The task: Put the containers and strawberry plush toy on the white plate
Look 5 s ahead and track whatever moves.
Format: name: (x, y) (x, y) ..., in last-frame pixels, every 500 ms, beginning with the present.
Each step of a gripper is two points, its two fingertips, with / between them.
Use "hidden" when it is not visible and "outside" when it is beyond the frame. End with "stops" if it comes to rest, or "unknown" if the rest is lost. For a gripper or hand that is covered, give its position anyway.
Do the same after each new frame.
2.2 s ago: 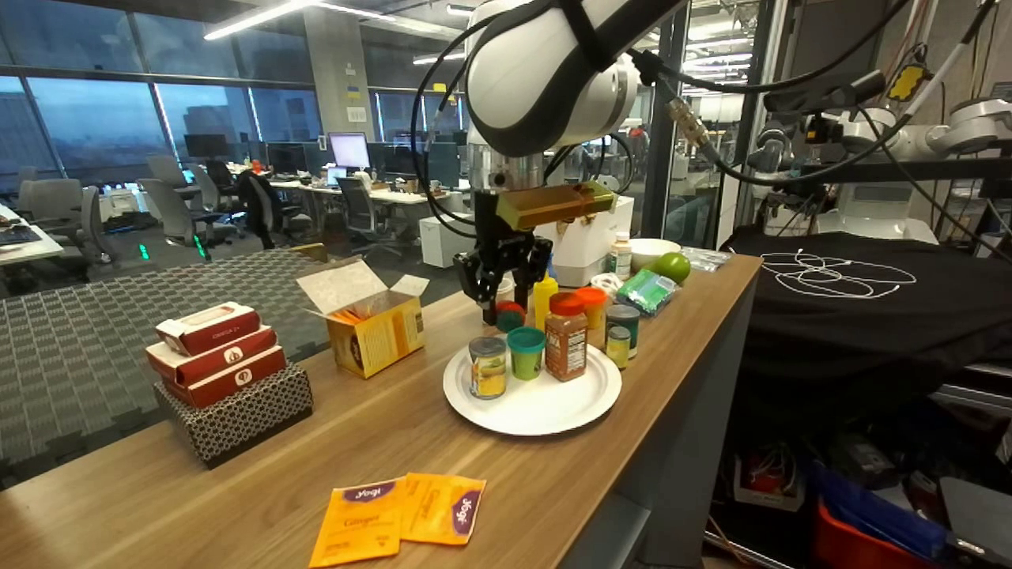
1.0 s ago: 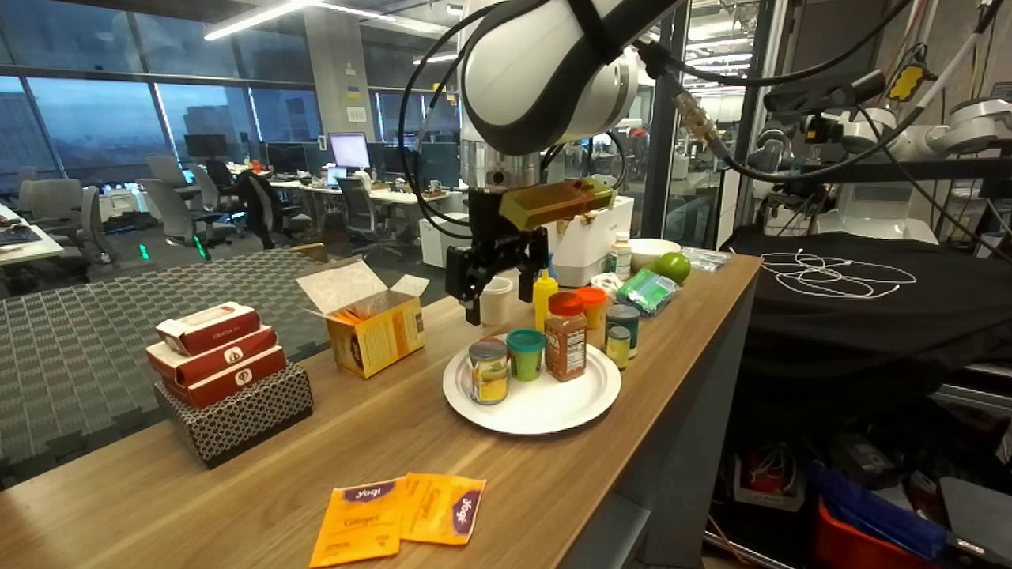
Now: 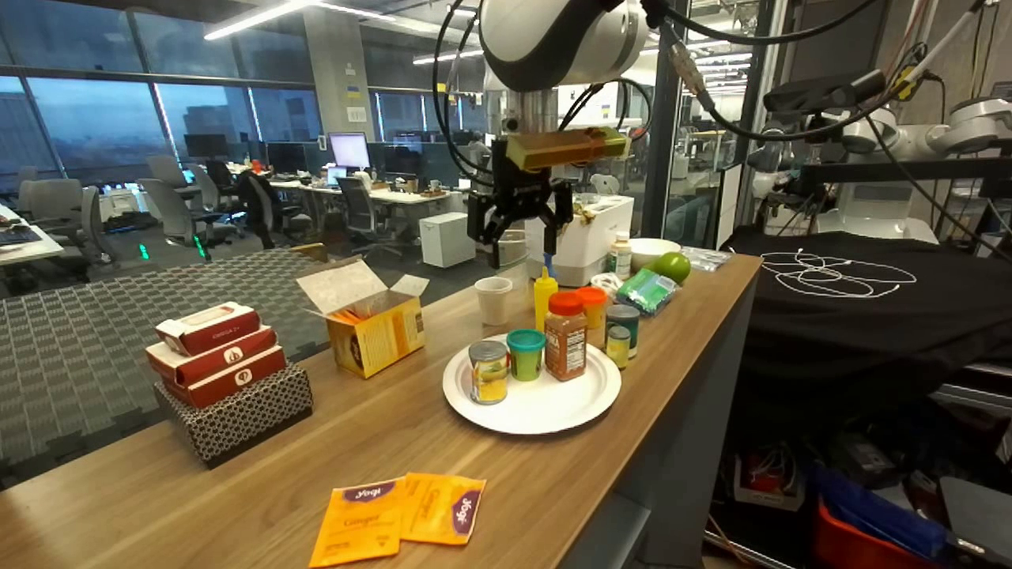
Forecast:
yellow mustard bottle: (546, 303) (546, 303) (546, 303) (546, 303) (546, 303) (538, 289) (530, 275) (519, 258) (497, 249) (499, 258) (516, 283)
gripper: (549, 254)/(497, 267) (567, 252)/(514, 264) (573, 274)/(520, 285) (569, 289)/(517, 301) (557, 293)/(516, 302) (544, 301)/(525, 305) (539, 292)/(521, 296) (528, 255)/(508, 258) (496, 242)/(473, 245) (505, 253)/(480, 257) (528, 277)/(505, 282)

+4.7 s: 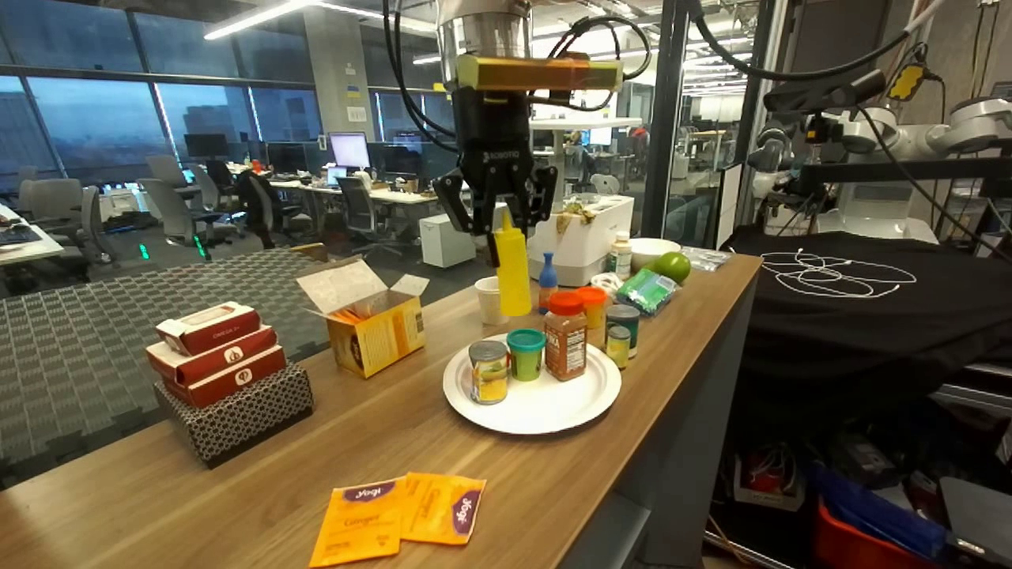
yellow mustard bottle: (512, 267) (520, 297) (522, 318) (516, 320) (509, 313) (511, 321) (520, 340) (535, 352) stops
gripper: (520, 262)/(495, 267) (526, 293)/(505, 299) (528, 312)/(507, 318) (520, 316)/(502, 322) (512, 305)/(495, 310) (511, 318)/(494, 324) (522, 336)/(506, 342) (538, 347)/(524, 353) (549, 339)/(518, 354) (548, 323)/(502, 346) (524, 287)/(477, 306)

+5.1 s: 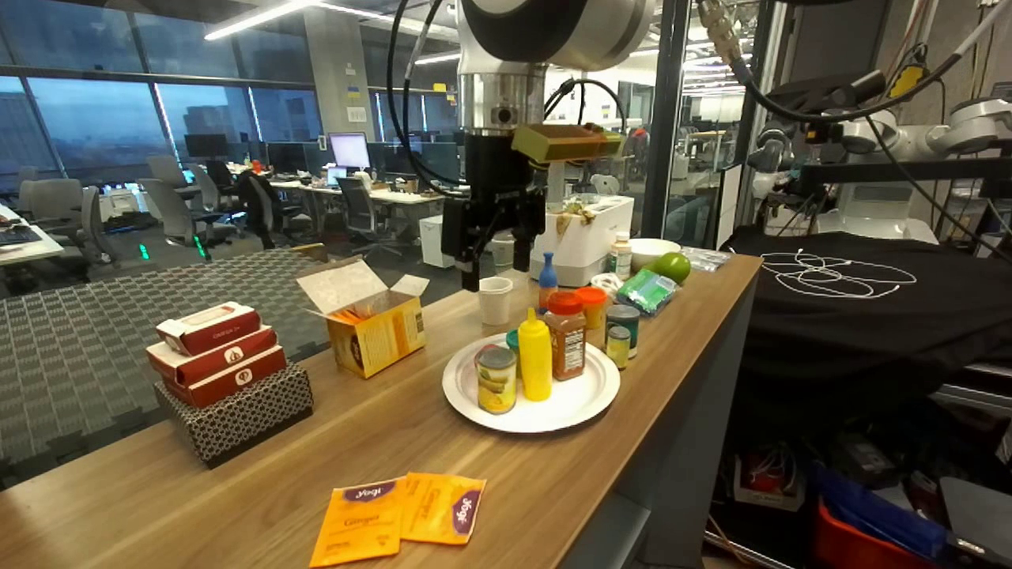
blue bottle with orange label: (547, 286) (547, 286) (547, 286) (547, 286) (547, 286) (547, 286) (546, 284) (543, 281) (539, 273) (522, 239) (513, 237)
gripper: (520, 271)/(473, 290) (550, 245)/(502, 262) (565, 260)/(520, 275) (565, 246)/(521, 258) (568, 248)/(524, 259) (564, 253)/(522, 263) (551, 264)/(533, 268) (545, 264)/(535, 266) (545, 250)/(535, 252) (527, 211)/(515, 212) (509, 192)/(494, 195)

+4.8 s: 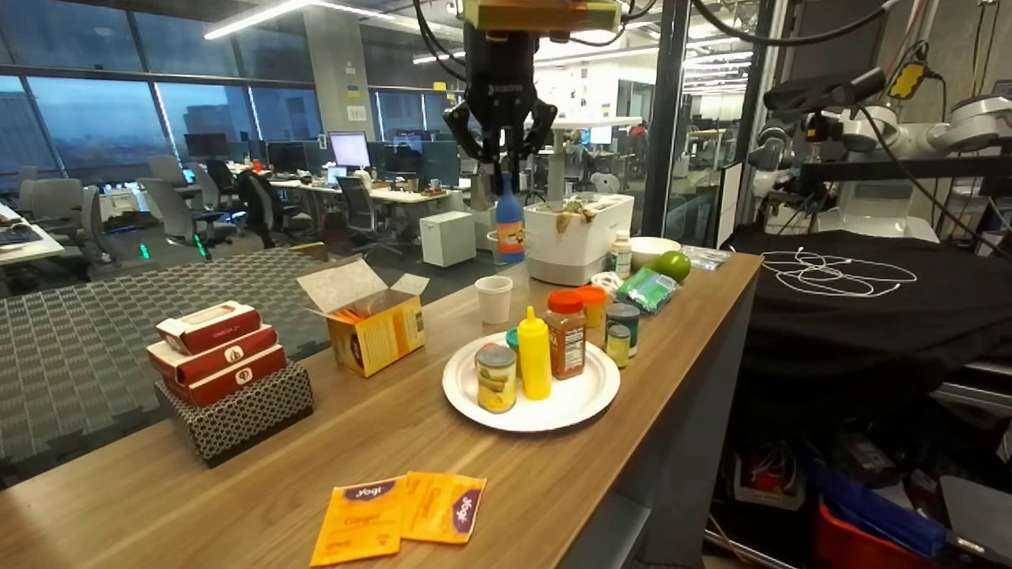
blue bottle with orange label: (509, 223) (518, 258) (539, 301) (534, 339) (538, 349) (541, 361) (545, 369) (549, 375) stops
gripper: (514, 193)/(500, 194) (516, 218)/(500, 222) (544, 261)/(529, 268) (533, 304)/(519, 310) (539, 314)/(527, 320) (542, 327)/(531, 333) (548, 335)/(537, 342) (552, 339)/(541, 345) (558, 340)/(542, 351) (571, 324)/(530, 351) (572, 292)/(525, 317)

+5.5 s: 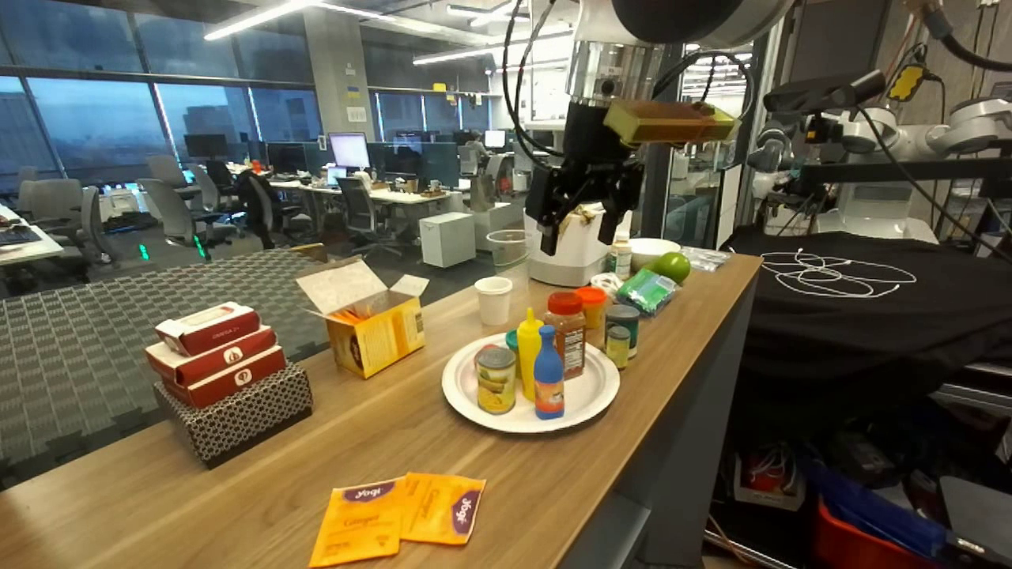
yellow tub with orange lid: (590, 307) (590, 307) (590, 307) (590, 307) (590, 307) (590, 307) (588, 307) (584, 299) (575, 269) (568, 243) (572, 252)
gripper: (603, 243)/(550, 253) (638, 247)/(580, 251) (639, 260)/(583, 265) (620, 268)/(567, 274) (612, 279)/(561, 287) (610, 294)/(560, 301) (606, 302)/(567, 306) (602, 303)/(574, 305) (593, 265)/(562, 267) (577, 227)/(543, 235) (579, 224)/(542, 235)

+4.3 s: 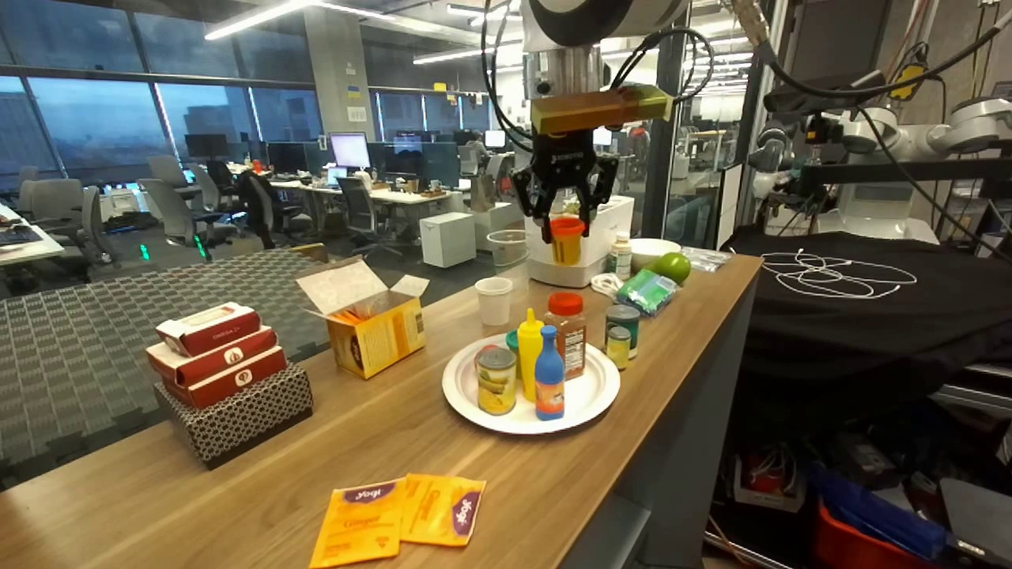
yellow tub with orange lid: (566, 240) (571, 249) (575, 258) (584, 291) (597, 313) (596, 325) (594, 342) (583, 352) (575, 355) (573, 362) (572, 367)
gripper: (584, 235)/(550, 241) (575, 222)/(539, 232) (593, 244)/(552, 255) (598, 287)/(558, 296) (615, 305)/(576, 313) (610, 318)/(573, 324) (607, 335)/(572, 342) (598, 347)/(565, 355) (586, 347)/(553, 355) (595, 337)/(541, 350) (598, 325)/(541, 337)

